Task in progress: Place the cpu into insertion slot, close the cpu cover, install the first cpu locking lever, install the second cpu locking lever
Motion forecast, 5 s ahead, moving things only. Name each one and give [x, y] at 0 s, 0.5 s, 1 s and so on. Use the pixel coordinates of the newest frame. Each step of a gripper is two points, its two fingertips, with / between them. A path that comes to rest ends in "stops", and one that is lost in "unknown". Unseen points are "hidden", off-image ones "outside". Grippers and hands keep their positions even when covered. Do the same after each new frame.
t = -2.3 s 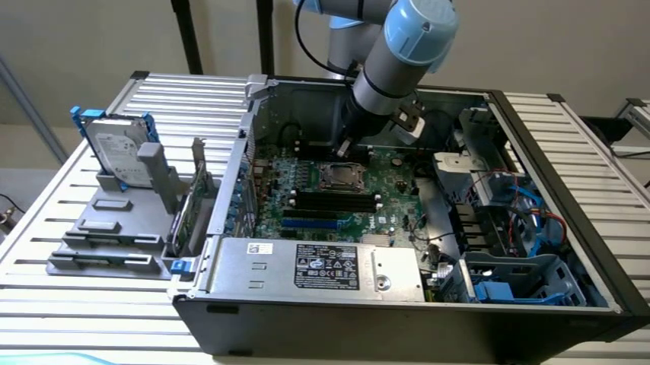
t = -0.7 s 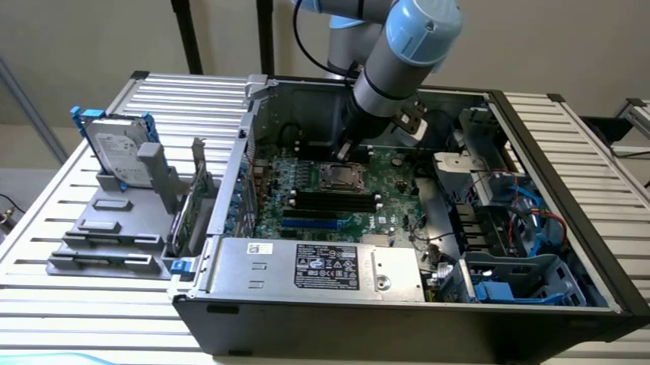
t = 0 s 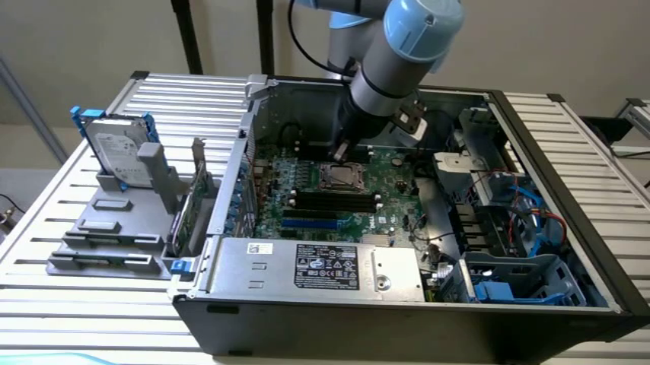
gripper: [335, 162]/[336, 161] [335, 161]/[335, 161] [336, 161]/[336, 160] [335, 164]/[336, 164] [334, 168]/[334, 168] [331, 170]/[332, 170] [330, 170]/[330, 170] [328, 172]/[328, 172] [327, 173]/[327, 173] stops

